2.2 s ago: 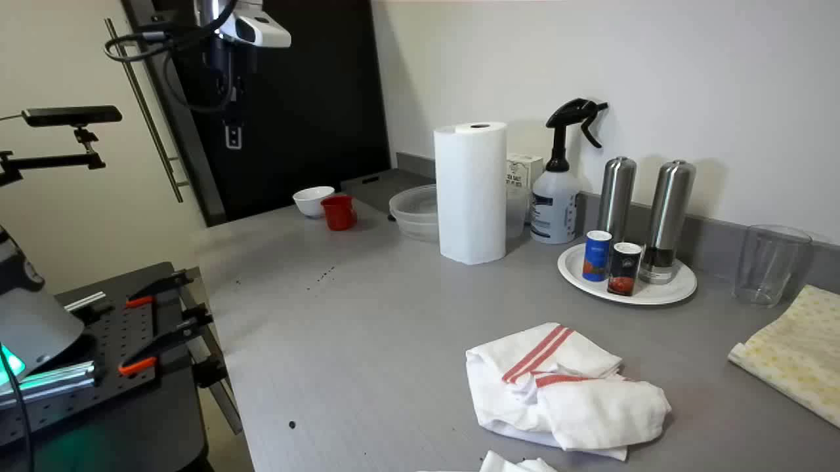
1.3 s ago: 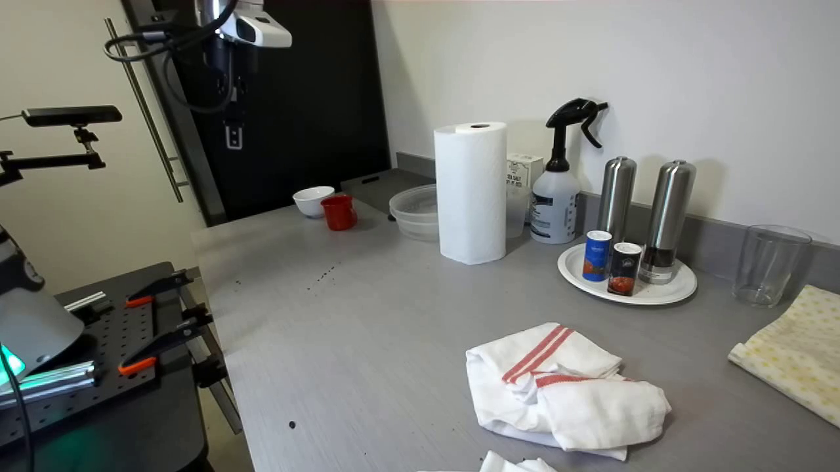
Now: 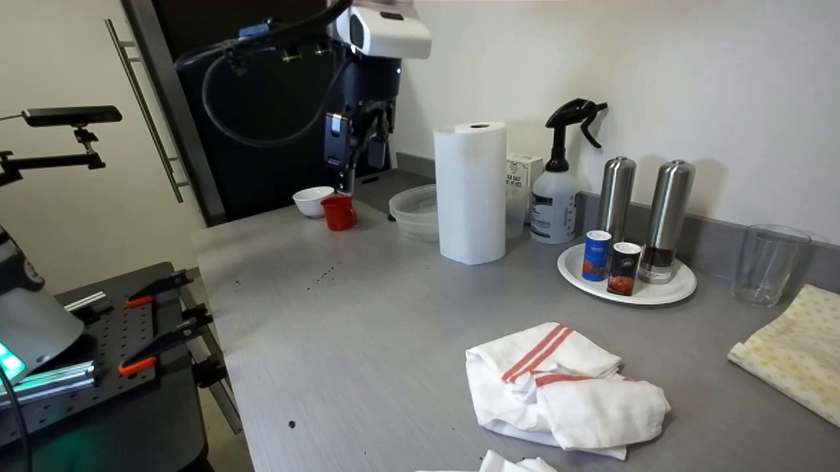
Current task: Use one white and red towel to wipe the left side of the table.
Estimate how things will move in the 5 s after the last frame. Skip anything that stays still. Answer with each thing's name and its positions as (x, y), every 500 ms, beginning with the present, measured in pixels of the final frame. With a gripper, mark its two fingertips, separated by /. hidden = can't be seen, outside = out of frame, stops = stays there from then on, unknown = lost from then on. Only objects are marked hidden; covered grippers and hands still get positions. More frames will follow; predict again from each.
white towel with red stripes: (563, 392) (563, 392) (563, 392) (563, 392) (563, 392) (563, 392) (563, 392) (563, 392) (563, 392) (564, 386) (567, 353)
gripper: (346, 195)/(374, 170) (384, 237)/(424, 210) (440, 275)/(474, 248) (504, 332)/(523, 295) (583, 377)/(572, 323) (597, 370)/(573, 317) (588, 401)/(562, 344) (592, 422)/(562, 363) (590, 437)/(561, 376) (580, 426)/(566, 397) (587, 405)/(582, 397)

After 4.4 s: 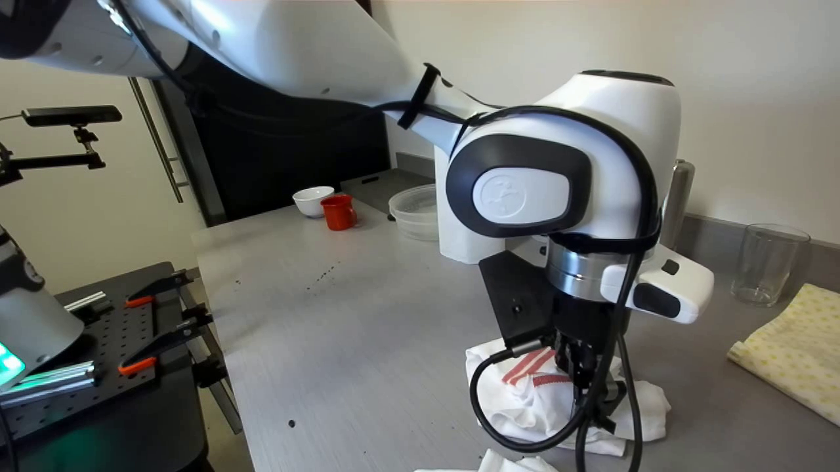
white towel with red stripes: (563, 392) (567, 359) (570, 327) (566, 292) (449, 224) (366, 206) (282, 189) (248, 204) (242, 215) (254, 230) (270, 247)
gripper: (582, 430)/(564, 393) (580, 410)/(576, 402) (621, 361)/(616, 352) (569, 266)/(566, 259) (452, 200)/(453, 195) (350, 178)/(352, 174) (286, 166)/(288, 164) (254, 181)/(257, 180) (246, 193)/(247, 191) (262, 213)/(263, 211) (279, 231)/(280, 229)

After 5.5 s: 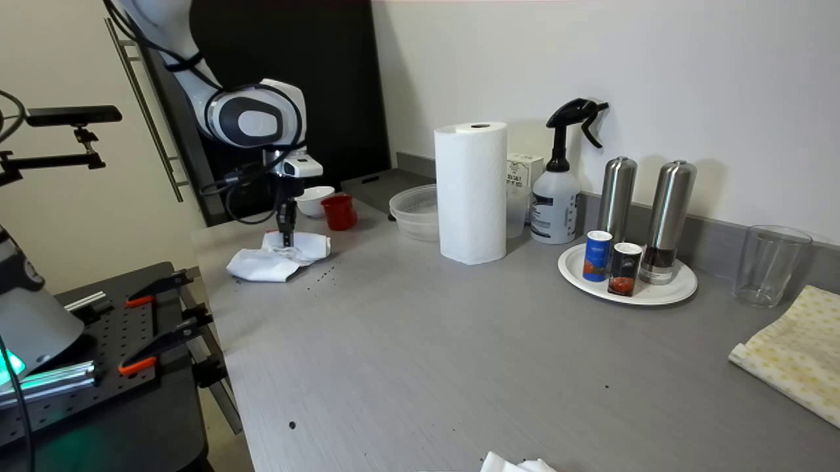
white towel with red stripes: (278, 257) (293, 258) (303, 258) (317, 266) (331, 286) (340, 321) (341, 353) (339, 365) (335, 384) (322, 405) (331, 384)
gripper: (290, 247)/(291, 245) (307, 259)/(308, 257) (316, 259)/(317, 257) (329, 268)/(331, 266) (341, 290)/(343, 287) (344, 328)/(348, 324) (342, 358)/(348, 353) (339, 364)/(345, 360) (327, 384)/(335, 380) (303, 420)/(312, 416) (308, 370)/(317, 365)

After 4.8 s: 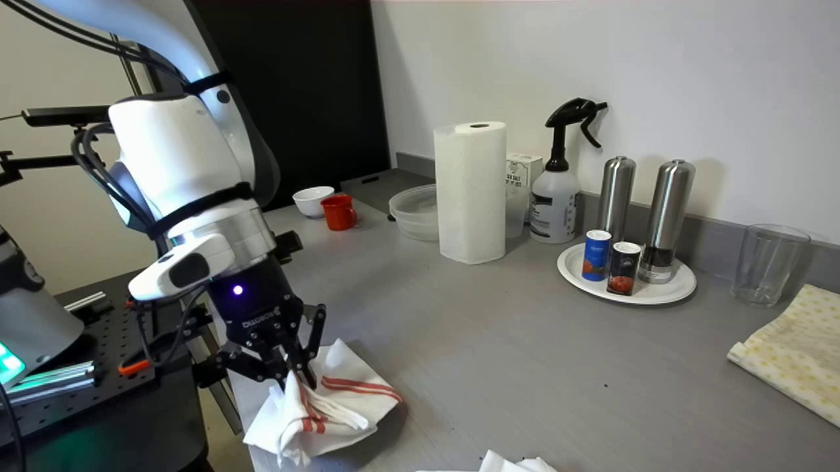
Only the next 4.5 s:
white towel with red stripes: (322, 405) (344, 351) (371, 291) (423, 269) (475, 216) (487, 173) (501, 219) (514, 271) (521, 300) (526, 319)
gripper: (305, 400)/(314, 396) (325, 317)/(333, 312) (344, 257)/(351, 251) (385, 229)/(393, 221) (453, 179)/(461, 171) (484, 135)/(491, 130) (505, 198)/(511, 195) (517, 258)/(523, 255) (525, 284)/(532, 282) (524, 278)/(550, 267)

